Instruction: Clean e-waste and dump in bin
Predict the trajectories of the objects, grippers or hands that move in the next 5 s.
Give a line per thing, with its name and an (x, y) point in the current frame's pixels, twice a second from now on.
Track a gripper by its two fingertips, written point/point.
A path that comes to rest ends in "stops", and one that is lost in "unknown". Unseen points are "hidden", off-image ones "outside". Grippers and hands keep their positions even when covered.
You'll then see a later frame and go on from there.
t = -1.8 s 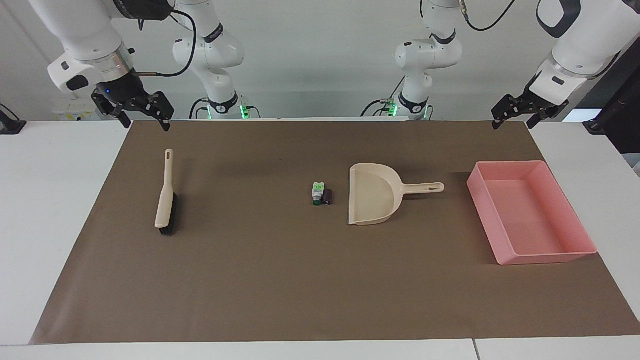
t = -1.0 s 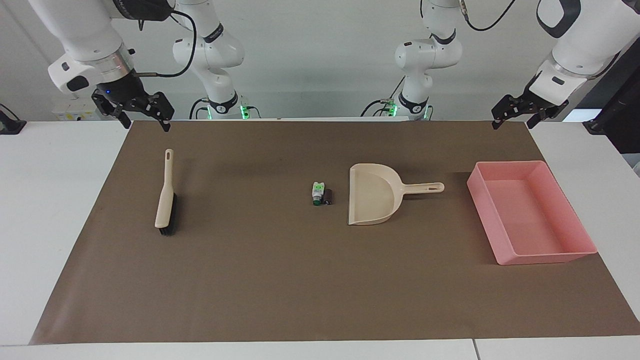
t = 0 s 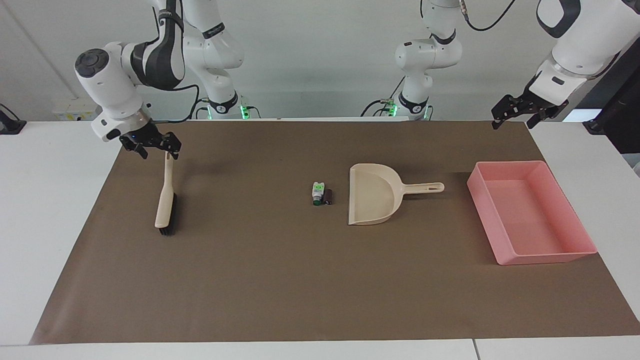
beige hand brush: (166, 196) (166, 196) (166, 196) (166, 196) (164, 196) (174, 195) (220, 188) (257, 181) (286, 178) (316, 179) (361, 171)
green and grey push-button switch: (318, 193) (318, 193) (318, 193) (318, 193) (318, 193) (318, 193) (318, 193) (318, 193) (318, 193) (327, 191) (373, 187)
dark cylindrical capacitor: (328, 197) (328, 197) (328, 197) (328, 197) (328, 197) (328, 197) (328, 197) (328, 197) (328, 197) (336, 198) (381, 205)
robot's left gripper: (498, 125)/(530, 124) (494, 126)/(527, 129) (473, 133)/(503, 150) (444, 151)/(462, 173) (425, 166)/(434, 188) (418, 174)/(425, 194) (417, 180)/(421, 192) (418, 184)/(421, 191) (414, 180)/(416, 187) (408, 182)/(411, 189) (408, 182)/(410, 190)
robot's right gripper: (146, 158)/(175, 159) (154, 170)/(180, 170) (155, 169)/(180, 170) (159, 170)/(179, 170) (166, 171)/(174, 171) (170, 168)/(178, 168) (218, 160)/(226, 159) (261, 150)/(268, 150) (280, 153)/(288, 153) (309, 155)/(315, 155) (353, 145)/(360, 144)

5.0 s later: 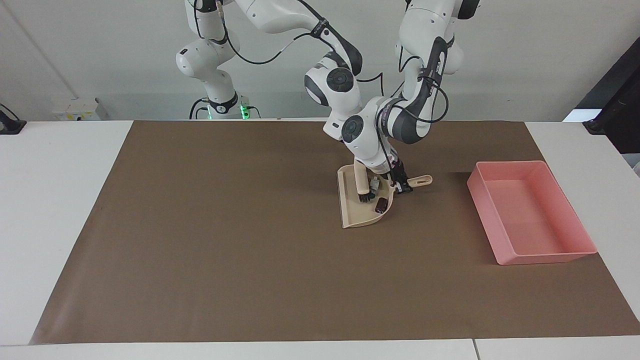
beige hand brush: (361, 171) (348, 163) (292, 159) (211, 179) (174, 192) stops
beige dustpan: (372, 195) (372, 198) (392, 192) (454, 186) (527, 182) (563, 184) (585, 185) (597, 180) (583, 173) (536, 172) (462, 178)
green and grey push-button switch: (373, 187) (374, 191) (393, 187) (454, 180) (524, 174) (563, 172) (573, 175) (521, 198) (499, 204) hidden hidden
dark cylindrical capacitor: (381, 205) (377, 208) (402, 207) (467, 201) (542, 195) (570, 193) hidden hidden hidden hidden hidden
robot's left gripper: (408, 182)/(410, 190) (408, 188)/(410, 195) (430, 186)/(433, 194) (493, 177)/(498, 185) (569, 168)/(577, 176) (617, 164)/(624, 172) outside outside outside (594, 147)/(599, 156) (503, 167)/(505, 176)
robot's right gripper: (353, 145)/(360, 144) (342, 134)/(349, 133) (291, 128)/(299, 128) (213, 148)/(222, 148) (176, 164)/(184, 164) (177, 168)/(184, 168) (178, 167)/(185, 167) (177, 168)/(188, 167) (149, 172)/(178, 171) (120, 141)/(153, 145) (109, 121)/(144, 127)

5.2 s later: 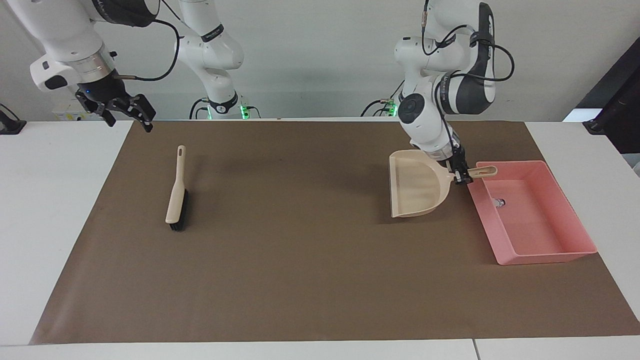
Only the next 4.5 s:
beige dustpan: (426, 182) (408, 191) (402, 193) stops
robot's left gripper: (469, 172)/(470, 180) (444, 184)/(446, 192) (440, 179)/(444, 193) (463, 155)/(482, 173) (470, 154)/(500, 160) (506, 153)/(537, 150) (524, 136)/(557, 130) (516, 129)/(548, 124) stops
robot's right gripper: (113, 123)/(148, 129) (122, 122)/(156, 127) (122, 127)/(157, 131) (126, 126)/(162, 129) stops

